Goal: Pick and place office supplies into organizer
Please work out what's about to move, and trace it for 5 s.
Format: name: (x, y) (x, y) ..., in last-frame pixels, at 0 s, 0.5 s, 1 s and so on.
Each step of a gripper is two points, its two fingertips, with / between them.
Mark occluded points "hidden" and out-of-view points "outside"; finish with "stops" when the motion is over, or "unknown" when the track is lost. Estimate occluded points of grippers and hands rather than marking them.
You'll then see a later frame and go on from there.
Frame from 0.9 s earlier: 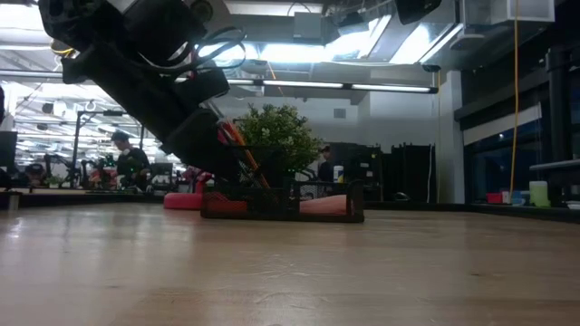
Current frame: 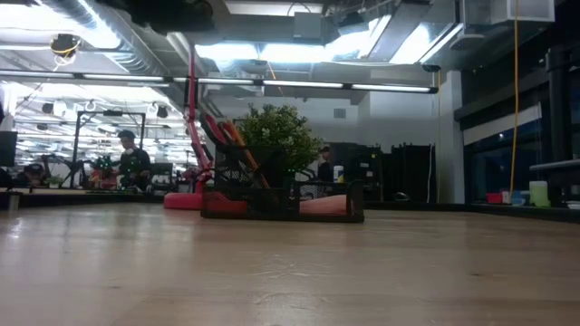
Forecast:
robot's left gripper: (216, 30)/(215, 30) (169, 33)/(169, 33) (150, 56)/(150, 56) (158, 79)/(158, 79) (160, 84)/(160, 84) stops
robot's right gripper: outside outside (381, 13)/(381, 13) (409, 43)/(409, 43) (430, 71)/(430, 71) (431, 77)/(430, 79) (432, 78)/(430, 79) (467, 57)/(464, 59) (521, 45)/(516, 47) stops

